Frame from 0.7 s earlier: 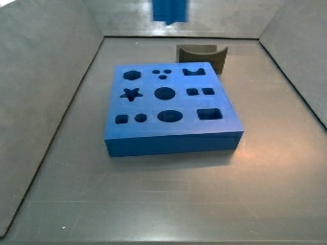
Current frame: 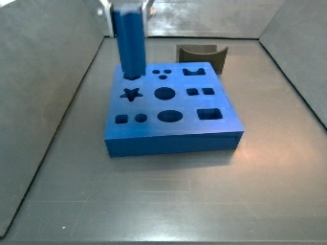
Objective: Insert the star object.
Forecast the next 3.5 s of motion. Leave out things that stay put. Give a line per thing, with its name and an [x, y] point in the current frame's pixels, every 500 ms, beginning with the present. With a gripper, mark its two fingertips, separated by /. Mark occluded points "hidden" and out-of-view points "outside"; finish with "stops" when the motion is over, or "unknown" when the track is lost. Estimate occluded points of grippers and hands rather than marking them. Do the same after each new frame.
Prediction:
blue star peg: [131, 43] [130, 58] [129, 71] [128, 72] [127, 72] [128, 72] [129, 79] [128, 86]
blue board with shaped holes: [170, 106] [170, 106] [170, 106] [169, 106] [169, 106] [169, 107] [170, 109] [166, 113]
gripper: [141, 33]/[117, 33] [140, 57]/[118, 57] [139, 64]/[118, 63] [135, 63]/[115, 65] [134, 63]/[114, 67] [134, 63]/[115, 69] [137, 68]/[117, 71] [138, 80]/[117, 80]

